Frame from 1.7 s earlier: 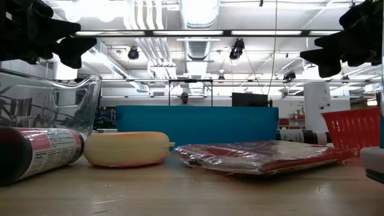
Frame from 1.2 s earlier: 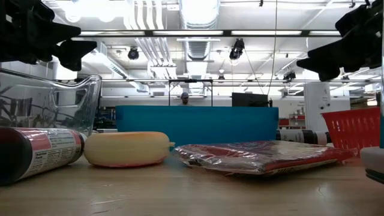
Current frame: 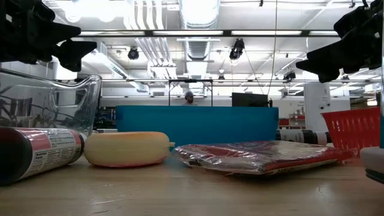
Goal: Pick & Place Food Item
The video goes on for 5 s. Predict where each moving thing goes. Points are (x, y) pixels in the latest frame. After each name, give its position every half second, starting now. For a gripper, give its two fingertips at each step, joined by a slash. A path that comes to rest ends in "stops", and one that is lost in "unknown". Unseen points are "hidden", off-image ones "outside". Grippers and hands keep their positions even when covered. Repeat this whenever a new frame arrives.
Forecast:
robot's left gripper: (96, 46)/(80, 33) (96, 46)/(80, 34) (97, 48)/(82, 35) (97, 48)/(82, 35) (97, 48)/(81, 35) (97, 49)/(81, 37) (97, 54)/(81, 42) (96, 58)/(80, 45) (104, 83)/(96, 76) (113, 70)/(113, 69) (107, 93)/(108, 98)
robot's right gripper: (307, 58)/(297, 66) (307, 58)/(297, 66) (307, 58)/(297, 67) (307, 59)/(297, 67) (307, 59)/(297, 67) (307, 59)/(297, 67) (307, 61)/(298, 71) (302, 63)/(295, 71) (301, 64)/(295, 71) (300, 74)/(294, 80) (300, 77)/(294, 83)

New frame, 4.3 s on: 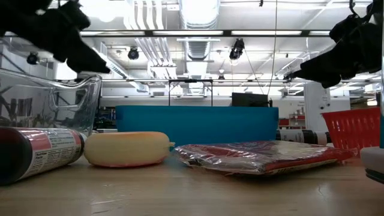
dark sauce bottle with white label and nozzle: (110, 136) (110, 136) (110, 136) (110, 136) (110, 136) (110, 136) (110, 134) (109, 127) (124, 89) (139, 57) (154, 27)
robot's left gripper: (111, 72)/(107, 65) (109, 83)/(110, 86) (105, 107)/(108, 111) (106, 122)/(109, 126) (107, 130)/(110, 134) (104, 136)/(106, 140) (105, 137)/(105, 138) (101, 130)/(101, 131) (120, 93)/(122, 94) (158, 49)/(159, 48) (164, 7)/(165, 4)
robot's right gripper: (300, 69)/(295, 76) (300, 77)/(294, 83) (300, 76)/(294, 82) (301, 76)/(294, 82) (301, 74)/(294, 80) (300, 74)/(294, 79) (300, 74)/(294, 79) (300, 74)/(294, 79) (299, 69)/(292, 75) (296, 48)/(289, 55) (290, 20)/(285, 29)

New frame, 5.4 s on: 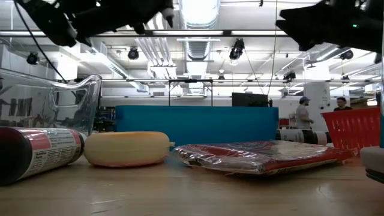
dark sauce bottle with white label and nozzle: (165, 3) (177, 21) (188, 39) (196, 54) (179, 37) (170, 16) (187, 29) (194, 33) (200, 37) stops
robot's left gripper: (169, 2)/outside (197, 37)/(197, 35) (198, 52)/(198, 50) (198, 61)/(197, 59) (184, 43)/(183, 41) (163, 14)/(162, 10) (201, 37)/(202, 35) (206, 35)/(206, 33) (205, 38)/(205, 36) (204, 41)/(204, 39) (204, 41)/(204, 39)
robot's right gripper: (277, 15)/(273, 24) (236, 16)/(234, 22) (234, 18)/(231, 26) (220, 24)/(216, 34) (218, 14)/(213, 24) outside (206, 3)/(203, 15) (214, 15)/(210, 26) (206, 26)/(203, 36) (209, 20)/(204, 30) (207, 22)/(204, 28)

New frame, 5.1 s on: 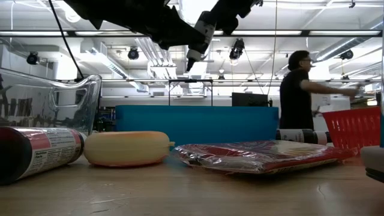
dark sauce bottle with white label and nozzle: (201, 38) (199, 43) (197, 47) (193, 47) (191, 46) (192, 50) (189, 49) hidden hidden hidden hidden
robot's left gripper: (204, 41)/(204, 39) (202, 46)/(202, 45) (202, 47)/(202, 45) (197, 47)/(197, 46) (194, 46)/(194, 44) (196, 40)/(194, 35) (174, 21)/(165, 10) (138, 7)/outside outside outside outside
robot's right gripper: (206, 23)/(204, 29) (201, 33)/(198, 38) (199, 33)/(197, 37) (197, 32)/(195, 36) (195, 30)/(193, 35) (197, 33)/(195, 38) (196, 38)/(194, 41) outside outside outside outside

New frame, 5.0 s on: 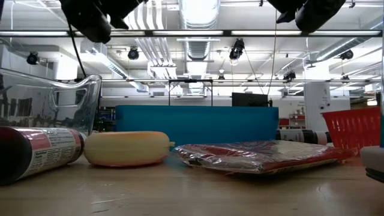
dark sauce bottle with white label and nozzle: hidden hidden hidden hidden hidden hidden hidden (179, 34) (174, 65) (175, 92) (178, 105)
robot's left gripper: outside outside outside outside outside outside outside (182, 12)/(183, 10) (180, 55)/(179, 53) (182, 85)/(180, 84) (186, 99)/(185, 98)
robot's right gripper: outside outside outside outside outside outside outside outside/(236, 4) (251, 26)/(248, 34) (254, 34)/(252, 41) (256, 38)/(253, 44)

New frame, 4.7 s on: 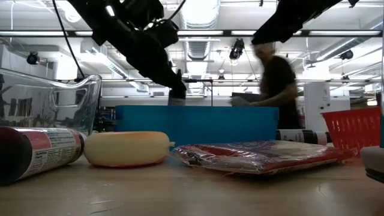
dark sauce bottle with white label and nozzle: (177, 100) (178, 109) (175, 112) (173, 116) stops
robot's left gripper: (185, 91)/(184, 90) (187, 98)/(186, 97) (183, 104)/(182, 104) (181, 109)/(180, 108) (180, 109)/(179, 108) (183, 105)/(181, 102) (185, 86)/(183, 82) (165, 29)/(164, 24) (156, 29)/(154, 23) (156, 27)/(154, 21) (155, 27)/(153, 20)
robot's right gripper: (255, 37)/(253, 43) (256, 39)/(253, 44) (257, 41)/(254, 46) (257, 43)/(254, 48) (256, 43)/(254, 49) (256, 44)/(253, 50) (256, 44)/(253, 50) (244, 25)/(242, 31) (242, 22)/(241, 29) (243, 29)/(242, 36) (242, 23)/(241, 30)

